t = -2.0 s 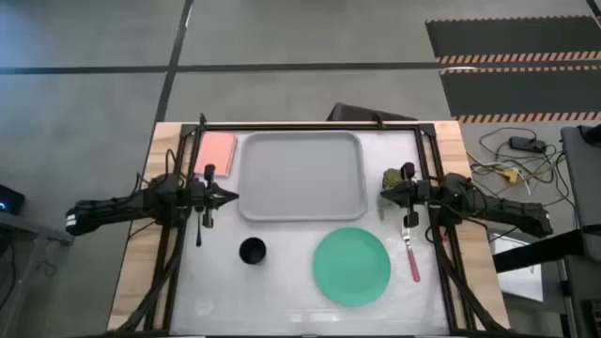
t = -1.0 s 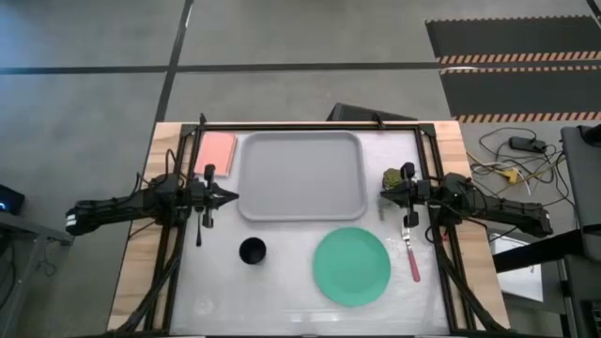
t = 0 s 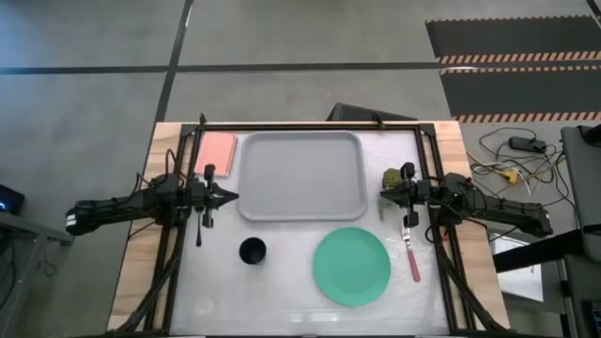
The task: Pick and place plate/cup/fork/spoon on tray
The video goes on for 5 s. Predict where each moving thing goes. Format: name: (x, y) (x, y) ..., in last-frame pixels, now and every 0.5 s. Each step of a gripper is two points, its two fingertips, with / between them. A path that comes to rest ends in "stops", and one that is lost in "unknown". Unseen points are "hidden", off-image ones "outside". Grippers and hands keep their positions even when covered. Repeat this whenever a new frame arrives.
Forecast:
robot's left gripper: (240, 198)/(240, 198) (240, 198)/(240, 198) (227, 186)/(227, 186) (218, 177)/(218, 177) (235, 180)/(235, 180) (267, 187)/(267, 187) (272, 207)/(272, 207) (259, 241)/(259, 241) (249, 251)/(249, 251) (205, 217)/(205, 217) (200, 212)/(200, 212)
robot's right gripper: (382, 195)/(382, 195) (382, 195)/(382, 195) (383, 193)/(383, 193) (387, 189)/(387, 189) (396, 179)/(396, 179) (403, 173)/(403, 173) (399, 168)/(399, 168) stops

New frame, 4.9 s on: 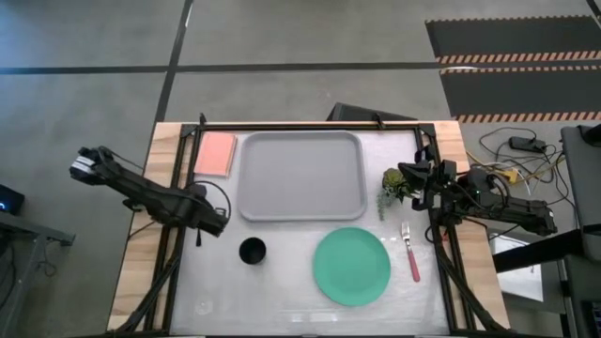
black cup: (253, 251) (253, 251) (251, 280) (235, 288) (215, 291) (202, 294) (195, 297) (191, 301) (213, 287) (241, 269) hidden
robot's left gripper: (200, 214)/(200, 214) (198, 212)/(198, 212) (194, 217)/(194, 217) (213, 231)/(213, 231) (219, 266)/(223, 268) (203, 269)/(212, 279) (196, 277)/(204, 285) (187, 282)/(194, 290) (192, 288)/(192, 289) (229, 277)/(229, 277) (284, 202)/(284, 202)

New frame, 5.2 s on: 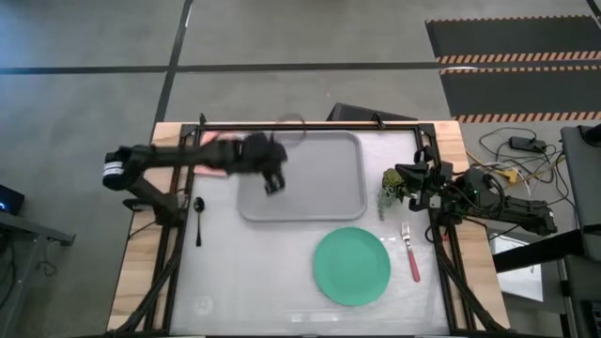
robot's left gripper: (279, 163)/(279, 163) (272, 139)/(272, 139) (271, 140)/(271, 140) (269, 136)/(272, 139) (259, 156)/(263, 159) (212, 206)/(217, 207) (209, 213)/(213, 214) (198, 212)/(198, 212) (197, 213)/(197, 213) (213, 220)/(213, 220) (205, 209)/(205, 209)

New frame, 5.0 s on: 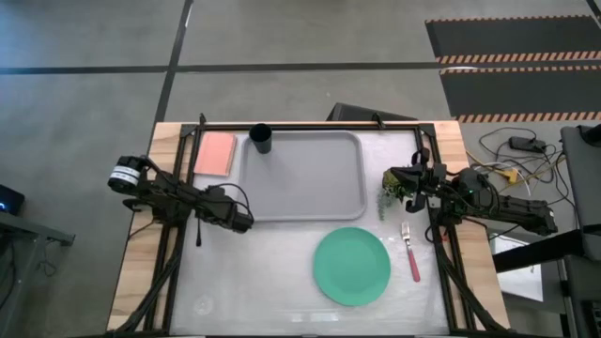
black spoon: (199, 221) (199, 221) (201, 222) (204, 224) (217, 227) (223, 228) (226, 226) (223, 226) hidden (264, 178) (264, 178)
robot's left gripper: (205, 209)/(205, 209) (203, 217)/(203, 217) (196, 236)/(196, 236) (211, 240)/(211, 240) (222, 235)/(222, 235) (222, 231)/(224, 231) (218, 229)/(226, 229) (220, 227)/(220, 227) (231, 209)/(231, 209) (265, 179)/(265, 179) (264, 176)/(264, 176)

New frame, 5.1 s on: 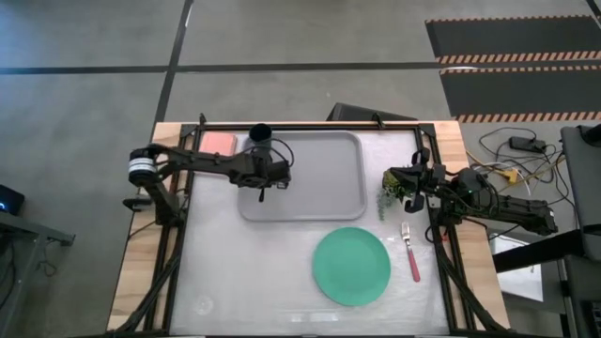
robot's left gripper: (265, 178)/(265, 178) (265, 181)/(265, 181) (262, 181)/(266, 181) (268, 176)/(274, 179) (286, 188)/(287, 196) (261, 178)/(263, 186) stops
robot's right gripper: (391, 170)/(391, 170) (390, 171)/(390, 171) (390, 171)/(390, 171) (390, 172)/(390, 171) (406, 178)/(406, 178) (374, 183)/(374, 183) (377, 236)/(377, 236) (406, 255)/(406, 255) (404, 254)/(406, 254) (402, 255)/(410, 252) (407, 252)/(408, 252)

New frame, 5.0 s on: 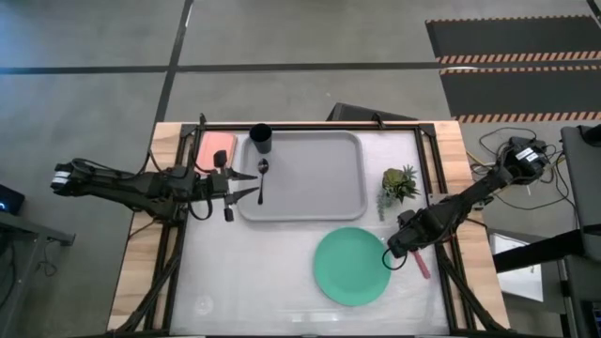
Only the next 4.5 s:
fork with pink handle: (414, 252) (417, 256) (376, 243) (341, 227) (316, 207) (291, 187) (285, 181) (285, 180) hidden hidden
robot's left gripper: (258, 178)/(259, 186) (258, 178)/(259, 186) (254, 171)/(256, 179) (247, 172)/(248, 180) stops
robot's right gripper: (407, 252)/(408, 252) (411, 256)/(411, 255) (386, 246)/(387, 246) (326, 210)/(327, 210) (291, 179)/(292, 179) (284, 174)/(284, 174) (281, 169)/(282, 169) (278, 167)/(284, 166) (282, 187)/(282, 187) (274, 180)/(275, 180)

